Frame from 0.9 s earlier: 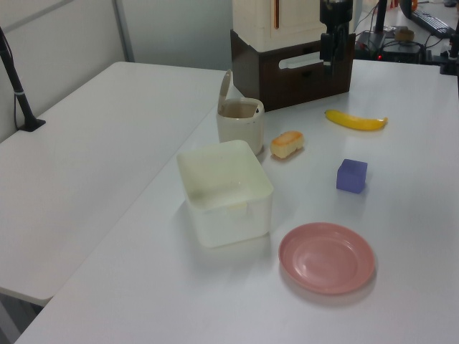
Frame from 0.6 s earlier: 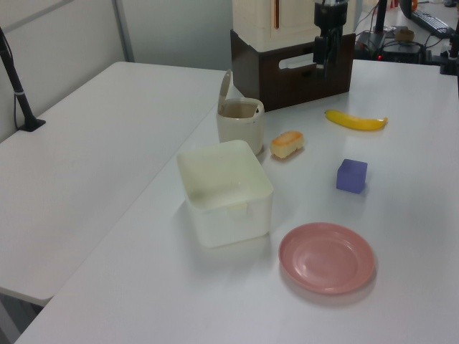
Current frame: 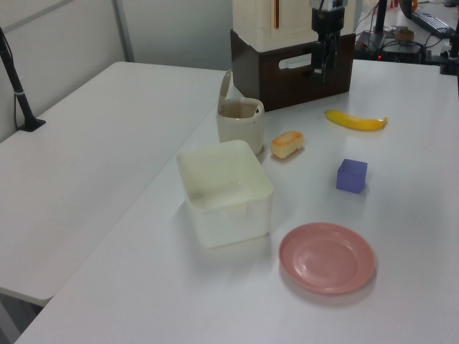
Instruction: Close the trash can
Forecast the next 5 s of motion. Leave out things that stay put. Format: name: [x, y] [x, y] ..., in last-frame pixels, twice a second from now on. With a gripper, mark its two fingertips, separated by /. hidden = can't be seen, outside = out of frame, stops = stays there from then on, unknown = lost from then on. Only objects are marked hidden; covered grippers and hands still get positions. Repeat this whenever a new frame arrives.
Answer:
gripper: [330, 67]/[319, 81] [321, 72]/[313, 82] [281, 63]/[281, 63] [239, 54]/[238, 54] [224, 58]/[223, 58] [223, 76]/[222, 76] [236, 94]/[236, 94] [241, 107]/[241, 107] [244, 97]/[244, 97] [250, 109]/[250, 109] [252, 102]/[251, 102]

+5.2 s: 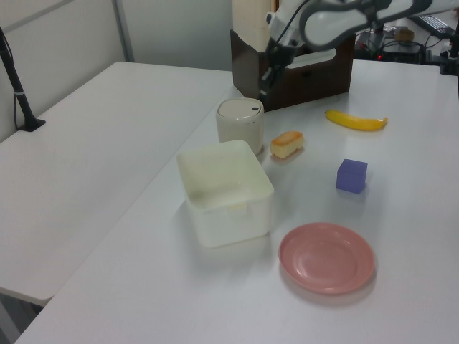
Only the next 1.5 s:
gripper: [263, 99]/[262, 100] [325, 75]/[317, 86] [338, 65]/[329, 79] [338, 68]/[325, 82]

